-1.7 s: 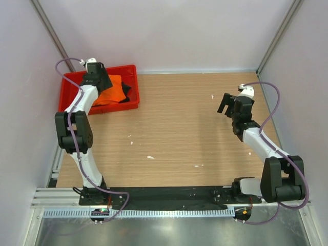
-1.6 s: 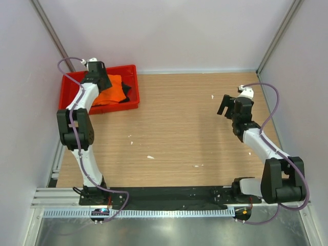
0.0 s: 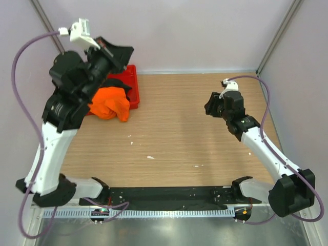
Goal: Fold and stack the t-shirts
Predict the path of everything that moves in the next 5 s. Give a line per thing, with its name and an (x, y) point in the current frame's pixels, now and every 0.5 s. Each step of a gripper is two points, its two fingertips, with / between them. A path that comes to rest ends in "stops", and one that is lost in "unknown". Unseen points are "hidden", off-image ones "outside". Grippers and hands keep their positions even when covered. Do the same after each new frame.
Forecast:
orange t-shirt: (107, 103) (107, 106) (107, 106) (107, 106) (108, 101) (140, 143) (152, 161) (152, 165) (152, 164) (147, 146) (142, 124)
robot's left gripper: (131, 46)/(131, 46) (109, 105)/(124, 100) (104, 126)/(119, 121) (104, 126)/(112, 123) (104, 92)/(104, 92) (121, 75)/(133, 76) (140, 136)/(150, 137) (142, 142)/(152, 142) (147, 138)/(150, 138) (134, 105)/(134, 105) (63, 64)/(63, 64)
robot's right gripper: (206, 106)/(213, 106) (202, 115)/(212, 115) (205, 116)/(215, 116) (204, 116)/(215, 117) (204, 116)/(213, 117) (194, 110)/(208, 110) (177, 146)/(189, 143) (180, 152)/(190, 151) (181, 152)/(184, 151) (175, 142)/(175, 142) (160, 135)/(160, 135)

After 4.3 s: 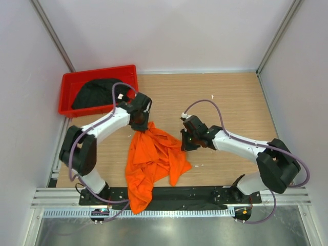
orange t-shirt: (153, 162) (142, 128) (142, 115) (180, 142) (182, 144) (182, 144) (187, 138) (193, 132) (198, 131) stops
robot's left gripper: (143, 131)/(144, 131) (79, 74)/(79, 74) (103, 41)/(103, 41) (179, 96)/(186, 99) (140, 89)/(153, 90) (131, 148)/(137, 148) (141, 140)/(146, 140) (136, 111)/(153, 113) (137, 145)/(142, 144) (134, 153)/(140, 150) (134, 155)/(139, 153)
robot's right gripper: (182, 149)/(182, 149) (159, 139)/(159, 139) (186, 123)/(186, 123) (225, 139)/(229, 140) (209, 140)/(217, 143) (203, 140)/(208, 142) (205, 136)/(210, 139) (218, 121)/(225, 125) (215, 128)/(224, 133) (216, 131)/(224, 136) (216, 131)/(224, 136)

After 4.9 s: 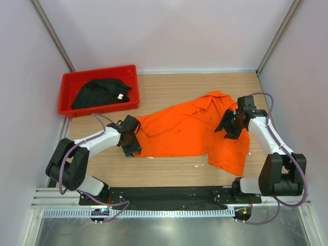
orange t-shirt: (198, 131) (195, 131) (193, 130) (190, 125) (187, 120) (186, 118) (186, 118) (186, 119) (188, 112) (201, 108) (241, 122)
robot's left gripper: (134, 155)/(139, 153) (136, 154)/(136, 154) (126, 145)/(126, 145) (124, 142)/(124, 142) (124, 133)/(124, 133) (126, 134)/(126, 134) (127, 134)/(127, 134) (127, 134)/(127, 134) (128, 134)/(128, 134) (139, 107)/(139, 107) (120, 100)/(120, 100)
robot's right gripper: (216, 131)/(224, 136) (216, 131)/(224, 137) (219, 136)/(224, 139) (214, 128)/(216, 129) (221, 123)/(228, 127) (226, 141)/(232, 146) (227, 143)/(232, 147) (229, 145)/(230, 146) (244, 111)/(244, 111) (297, 64)/(297, 64) outside

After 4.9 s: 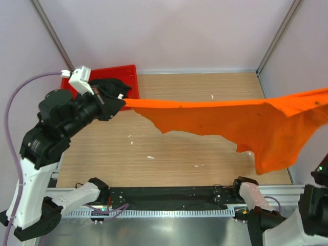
orange t-shirt: (243, 124) (226, 109) (215, 91) (223, 118) (210, 134) (196, 124) (195, 122) (195, 124) stops
robot's left gripper: (124, 100)/(124, 100) (125, 72)/(125, 72) (122, 69)/(122, 69) (84, 85)/(84, 85) (136, 80)/(136, 80) (144, 97)/(144, 97) (143, 89)/(143, 89) (143, 90)/(143, 90) (137, 87)/(137, 87) (140, 87)/(140, 87) (140, 90)/(140, 90)
robot's right gripper: outside outside outside outside (305, 52)/(305, 52) (250, 80)/(250, 80) (247, 75)/(247, 75) (245, 92)/(245, 92) (246, 101)/(246, 101) (246, 106)/(246, 106) (245, 111)/(245, 111)

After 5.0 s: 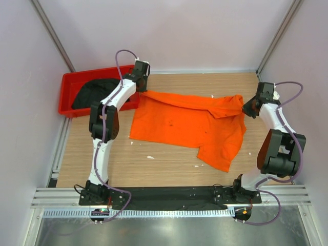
orange t-shirt: (194, 125) (194, 126) (201, 130) (217, 138) (211, 139) (210, 138) (208, 133) (207, 131) (208, 134) (209, 137) (209, 138)
robot's left gripper: (140, 90)/(140, 90) (150, 103)/(150, 103) (153, 112)/(153, 112) (177, 137)/(177, 137) (165, 126)/(165, 126) (160, 105)/(160, 105) (151, 96)/(151, 96) (151, 94)/(151, 94) (148, 103)/(148, 103) (149, 115)/(149, 115) (151, 123)/(151, 123)
robot's right gripper: (244, 112)/(244, 112) (238, 124)/(238, 124) (239, 125)/(239, 125) (259, 134)/(259, 134) (253, 124)/(253, 124) (253, 103)/(253, 103) (252, 82)/(252, 82) (248, 83)/(248, 83) (258, 94)/(258, 94) (259, 107)/(259, 107) (258, 108)/(258, 108)

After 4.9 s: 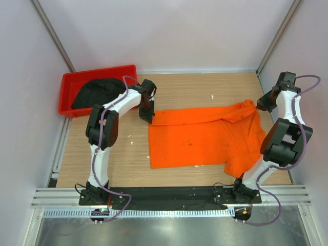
robot's left gripper: (151, 123)/(151, 123) (152, 123)/(152, 123) (151, 125)/(151, 125) (146, 117)/(152, 117) (157, 117)/(159, 117) (158, 118)/(160, 117) (158, 119)/(159, 119) stops
robot's right gripper: (258, 108)/(258, 108) (257, 111)/(257, 111) (258, 112)/(258, 112) (255, 117)/(260, 121) (249, 100)/(255, 104) (248, 102)/(253, 107) (255, 119)/(259, 123) (253, 125)/(257, 129) (252, 126)/(256, 128) (258, 127)/(258, 127) (256, 132)/(256, 132)

